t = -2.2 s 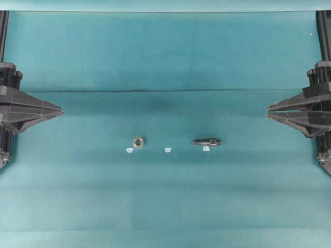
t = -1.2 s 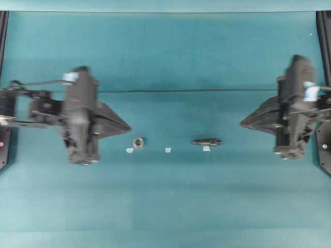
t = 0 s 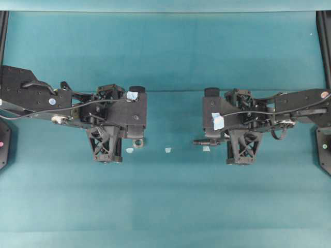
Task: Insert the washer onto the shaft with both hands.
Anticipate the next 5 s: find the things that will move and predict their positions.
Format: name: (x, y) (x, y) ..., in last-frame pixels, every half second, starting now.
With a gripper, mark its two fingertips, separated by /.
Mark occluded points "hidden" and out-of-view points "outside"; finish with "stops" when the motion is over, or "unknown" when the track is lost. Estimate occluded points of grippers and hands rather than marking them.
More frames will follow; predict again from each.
robot's left gripper: (138, 132)/(138, 132) (140, 132)/(140, 133) (135, 118)/(134, 151) (138, 124)/(138, 154) (143, 126)/(142, 156) (141, 126)/(141, 156) (140, 127)/(140, 156) (140, 127)/(139, 156) (139, 128)/(138, 155) (139, 129)/(138, 154) (139, 133)/(138, 150)
robot's right gripper: (214, 137)/(214, 136) (214, 149)/(213, 122) (214, 151)/(214, 120) (213, 153)/(213, 123) (212, 155)/(212, 125) (214, 156)/(214, 126) (214, 157)/(214, 127) (212, 157)/(212, 128) (211, 156)/(211, 129) (212, 156)/(212, 130) (212, 151)/(213, 134)

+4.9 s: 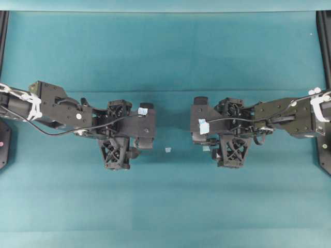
metal washer ring: (138, 142) (138, 142) (138, 142) (138, 142) (138, 142) (137, 140) (137, 138) (145, 140) (153, 143) (158, 145) (163, 148)
dark metal shaft: (207, 142) (207, 142) (207, 143) (207, 143) (207, 142) (207, 140) (205, 139) (205, 144) (203, 147) (200, 151) (197, 155)
robot's left gripper: (139, 132)/(138, 152) (139, 136)/(138, 148) (139, 136)/(138, 148) (138, 136)/(138, 148) (138, 136)/(138, 148) (138, 136)/(137, 147) (138, 132)/(138, 144) (144, 134)/(144, 146) (155, 134)/(156, 147) (156, 139)/(156, 152) (160, 140)/(161, 153)
robot's right gripper: (212, 153)/(213, 132) (212, 147)/(213, 142) (214, 146)/(214, 143) (214, 144)/(214, 141) (215, 143)/(214, 140) (214, 143)/(214, 140) (212, 139)/(211, 136) (214, 148)/(214, 145) (211, 150)/(211, 147) (207, 151)/(207, 147) (200, 158)/(200, 155)

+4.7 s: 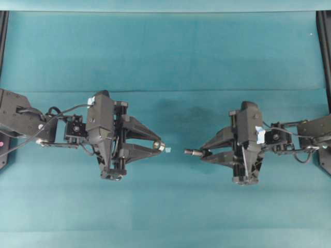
metal washer ring: (159, 146) (165, 149) (170, 151) (173, 154) (175, 156) (179, 157) (182, 158) stops
dark metal shaft: (198, 153) (195, 156) (193, 158) (188, 158) (186, 158) (184, 158) stops
robot's left gripper: (158, 138)/(158, 152) (164, 144)/(164, 157) (169, 145)/(170, 158) (173, 147)/(173, 160) (175, 149)/(175, 162) (178, 150)/(179, 163) (181, 152)/(182, 165) (184, 152)/(185, 165) (184, 153)/(185, 165) (182, 142)/(184, 172) (178, 141)/(180, 171)
robot's right gripper: (205, 155)/(204, 152) (200, 161)/(200, 157) (199, 161)/(199, 157) (195, 161)/(195, 157) (194, 161)/(194, 157) (190, 161)/(190, 158) stops

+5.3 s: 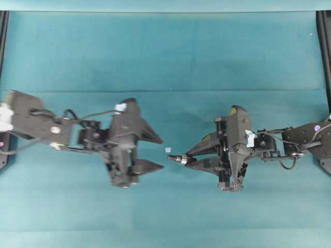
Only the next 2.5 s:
robot's left gripper: (164, 140)/(165, 170) (133, 135)/(134, 166) (125, 136)/(125, 166) stops

